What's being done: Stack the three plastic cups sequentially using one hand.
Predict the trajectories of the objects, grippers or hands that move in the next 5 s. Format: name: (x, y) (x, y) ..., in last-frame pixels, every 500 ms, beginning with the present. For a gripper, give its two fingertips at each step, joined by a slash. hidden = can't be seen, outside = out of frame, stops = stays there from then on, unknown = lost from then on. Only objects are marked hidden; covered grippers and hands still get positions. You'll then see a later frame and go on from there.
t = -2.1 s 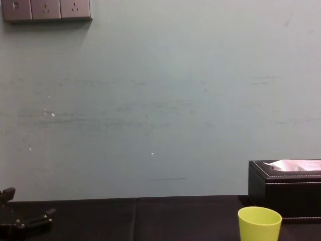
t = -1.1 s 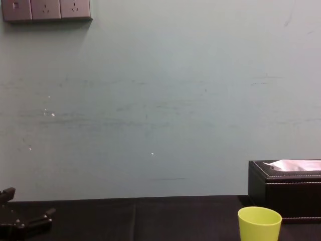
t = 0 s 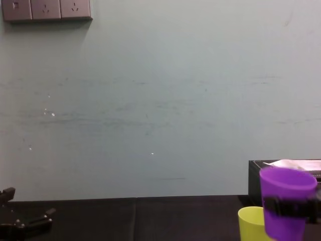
purple plastic cup: (286, 205) (276, 191) (267, 182) (263, 186) (261, 193) (261, 197) (260, 209) (260, 221) (259, 228) stops
right gripper: (265, 203)/(285, 194) (256, 189)/(275, 181) (248, 178)/(267, 171) (245, 183)/(263, 176) (243, 190)/(261, 182) (243, 192)/(262, 183) (242, 192)/(268, 182) (242, 191)/(274, 180) (241, 191)/(277, 179) outside outside

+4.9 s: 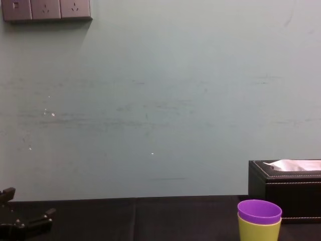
blue plastic cup: hidden hidden hidden hidden hidden hidden hidden (202, 240) (216, 217) (230, 193) (252, 174)
right gripper: outside outside outside outside outside outside outside outside outside (215, 188)/(236, 180) (235, 173)/(255, 166)

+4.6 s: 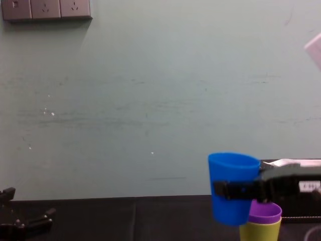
blue plastic cup: (233, 188) (257, 170) (266, 176) (265, 185) (262, 191) (260, 212) (259, 222) stops
right gripper: (215, 188)/(236, 180) (240, 170)/(260, 163) (248, 175)/(268, 167) (248, 184)/(268, 175) (245, 190)/(265, 182) (243, 192)/(271, 181) (242, 185)/(276, 173) (260, 170)/(295, 160) (286, 159)/(320, 151) outside outside

